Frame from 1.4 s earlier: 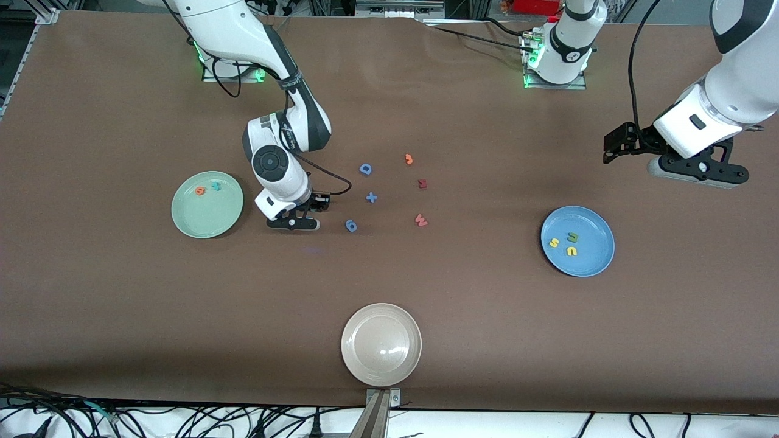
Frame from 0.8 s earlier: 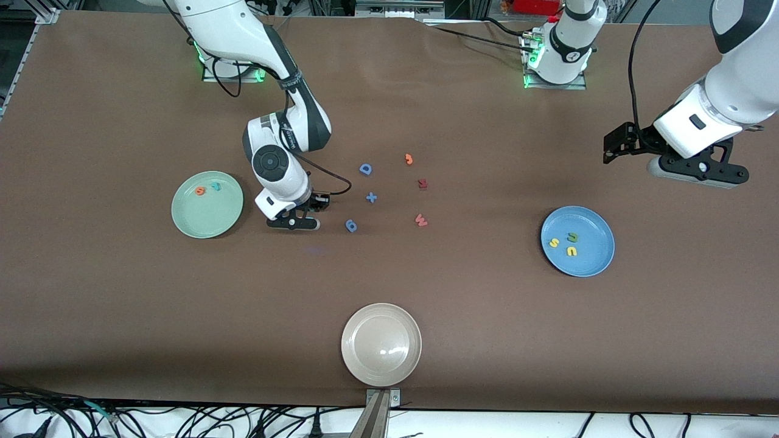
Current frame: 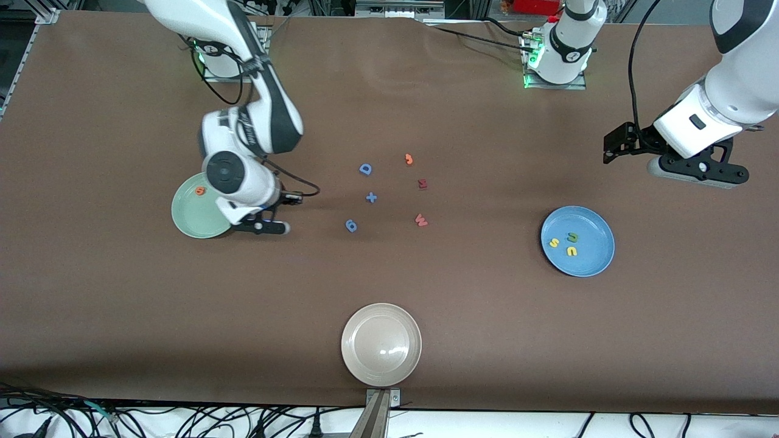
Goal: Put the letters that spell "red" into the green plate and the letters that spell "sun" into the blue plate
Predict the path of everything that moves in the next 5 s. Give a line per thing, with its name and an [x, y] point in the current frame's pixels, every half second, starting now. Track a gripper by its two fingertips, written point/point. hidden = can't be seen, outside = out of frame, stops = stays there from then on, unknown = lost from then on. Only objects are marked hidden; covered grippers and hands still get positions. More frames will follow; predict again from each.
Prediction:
robot's right gripper: [278, 200]/[291, 202] [210, 174]/[224, 176] [158, 182]/[173, 182] [192, 212]/[205, 213] [197, 215]/[209, 216] [203, 216]/[219, 217] [191, 221]/[222, 223] [163, 201]/[196, 203] [125, 180]/[162, 182] [93, 172]/[130, 172] [87, 178]/[126, 175]

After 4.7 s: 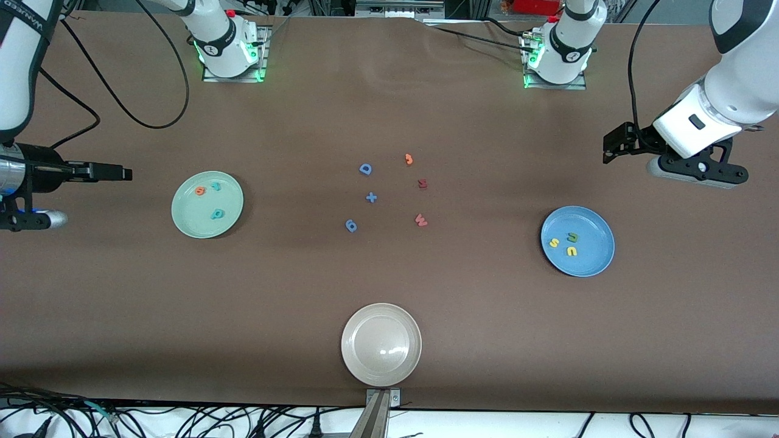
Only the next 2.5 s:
robot's right gripper: [92, 175]/[131, 175] [75, 180]/[117, 176] [73, 183]/[119, 178] [76, 182]/[122, 178] [79, 182]/[126, 177] [82, 180]/[128, 179]

